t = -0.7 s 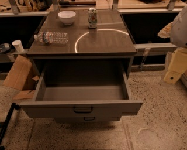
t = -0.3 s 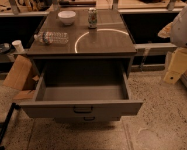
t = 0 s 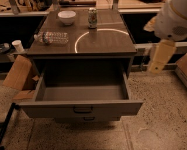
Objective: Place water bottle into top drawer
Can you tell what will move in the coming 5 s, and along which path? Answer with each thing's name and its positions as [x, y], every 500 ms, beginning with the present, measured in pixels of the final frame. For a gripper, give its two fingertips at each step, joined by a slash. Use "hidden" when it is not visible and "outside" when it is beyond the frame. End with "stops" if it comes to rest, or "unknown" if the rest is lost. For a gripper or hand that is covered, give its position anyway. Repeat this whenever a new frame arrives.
robot gripper: [152, 74]/[145, 28] [126, 64]/[122, 24] [113, 58]/[110, 21] [105, 53]/[102, 19] [91, 46]/[90, 18] [85, 46]/[88, 19] [82, 46]/[84, 19] [75, 46]/[77, 20] [67, 45]/[70, 20] [61, 46]/[64, 22] [58, 47]/[61, 24]

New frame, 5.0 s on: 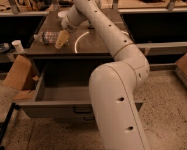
clear plastic water bottle: [52, 38] [51, 37] [50, 36] [57, 36] [59, 41] [59, 47] [61, 58] [63, 70] [67, 78] [72, 82] [78, 86]
robot gripper: [58, 47]/[61, 24] [57, 45]/[59, 28] [56, 42]/[57, 33] [64, 42]/[65, 31] [67, 47]/[67, 35] [68, 53]/[67, 41] [70, 64]/[70, 53] [73, 76]/[72, 64] [76, 83]/[76, 72] [80, 88]/[80, 78] [84, 92]/[85, 82]

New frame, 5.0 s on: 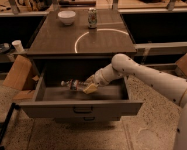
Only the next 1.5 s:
clear plastic water bottle: [78, 86] [79, 88] [80, 90] [81, 92]
robot gripper: [84, 92]/[85, 82] [86, 93]/[89, 78] [87, 94]/[92, 74] [89, 95]/[95, 72]

